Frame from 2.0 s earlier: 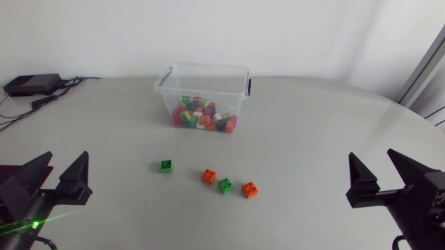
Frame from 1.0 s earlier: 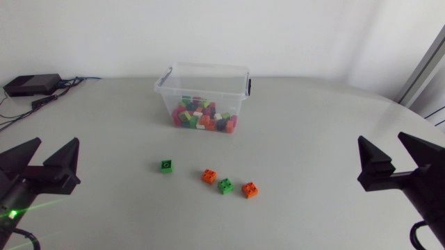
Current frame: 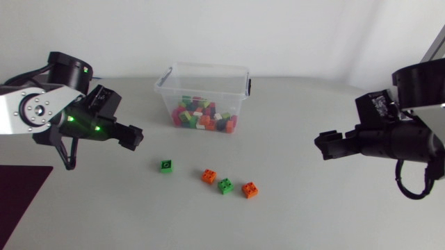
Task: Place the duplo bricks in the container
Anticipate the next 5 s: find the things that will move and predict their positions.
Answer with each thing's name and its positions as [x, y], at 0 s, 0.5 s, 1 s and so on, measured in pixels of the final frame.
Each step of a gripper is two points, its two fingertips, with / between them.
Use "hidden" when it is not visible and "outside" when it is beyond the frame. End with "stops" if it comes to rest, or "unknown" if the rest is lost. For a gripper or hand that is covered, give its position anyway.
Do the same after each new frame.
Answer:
green duplo brick: [167, 166] [167, 166] [167, 166] [167, 166] [166, 164] [168, 140] [175, 106] [184, 74] [189, 104] stops
orange duplo brick: [250, 190] [250, 190] [250, 190] [250, 190] hidden [251, 191] [252, 174] [254, 145] [248, 119] [241, 87] [233, 83]
robot's left gripper: [120, 132]/[145, 142] [146, 146]/[157, 166] [160, 155]/[162, 176] [166, 161]/[167, 176] [165, 168]/[165, 176] [167, 141]/[168, 148] [174, 96]/[178, 102] [181, 78]/[187, 81] [182, 69]/[195, 76] [179, 89]/[193, 112] [191, 134]/[195, 162]
robot's right gripper: [311, 146]/[344, 139] [288, 171]/[315, 159] [270, 188]/[294, 172] [262, 192]/[284, 174] [245, 199]/[265, 181] [243, 200]/[259, 186] [251, 185]/[259, 179] [249, 146]/[257, 142] [244, 120]/[252, 116] [236, 86]/[245, 83] [228, 82]/[236, 79]

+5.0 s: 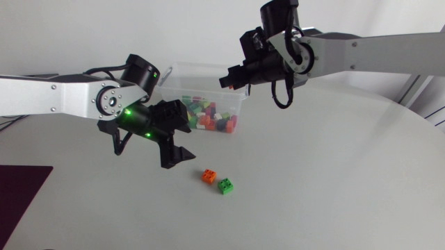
orange duplo brick: [233, 83] hidden hidden hidden hidden hidden [202, 109] stops
orange duplo brick: [209, 176] [209, 176] [209, 176] [209, 176] [208, 176] [201, 169] [185, 132] [180, 94] [181, 70] [184, 57] [186, 72]
robot's left gripper: [191, 134]/[195, 162] [191, 145]/[193, 174] [201, 156]/[198, 186] [208, 164]/[201, 192] [210, 170]/[205, 190] [201, 172]/[199, 181] [184, 129]/[185, 139] [176, 93]/[181, 101] [176, 63]/[183, 69] [181, 60]/[188, 64] [173, 57]/[192, 68]
robot's right gripper: [228, 82]/[236, 79] [222, 73]/[230, 70] [217, 72]/[240, 65] [243, 91]/[271, 82] [245, 146]/[271, 132] [233, 184]/[256, 167] [219, 195]/[241, 179] [219, 196]/[236, 182] [223, 192]/[231, 185] [229, 162]/[238, 157] [231, 122]/[241, 119]

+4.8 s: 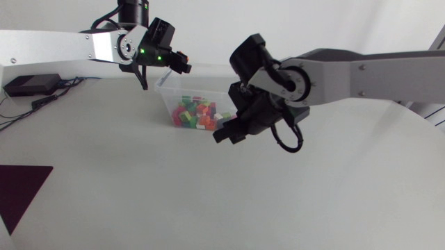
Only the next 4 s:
orange duplo brick: [182, 60] [193, 89] [197, 101] stops
robot's left gripper: [176, 58]/[189, 65] [161, 60]/[184, 72] [134, 72]/[159, 88] [123, 94]/[149, 112] [105, 100]/[133, 119] [70, 102]/[106, 120] [48, 104]/[90, 119] [31, 112]/[78, 123] [41, 134]/[84, 140]
robot's right gripper: [231, 140]/[241, 136] [226, 99]/[237, 96] [221, 78]/[231, 76] [210, 77]/[219, 74] [202, 74]/[225, 68] [244, 40]/[279, 30] [319, 43]/[366, 33] [377, 85]/[433, 77] [369, 123]/[419, 119]

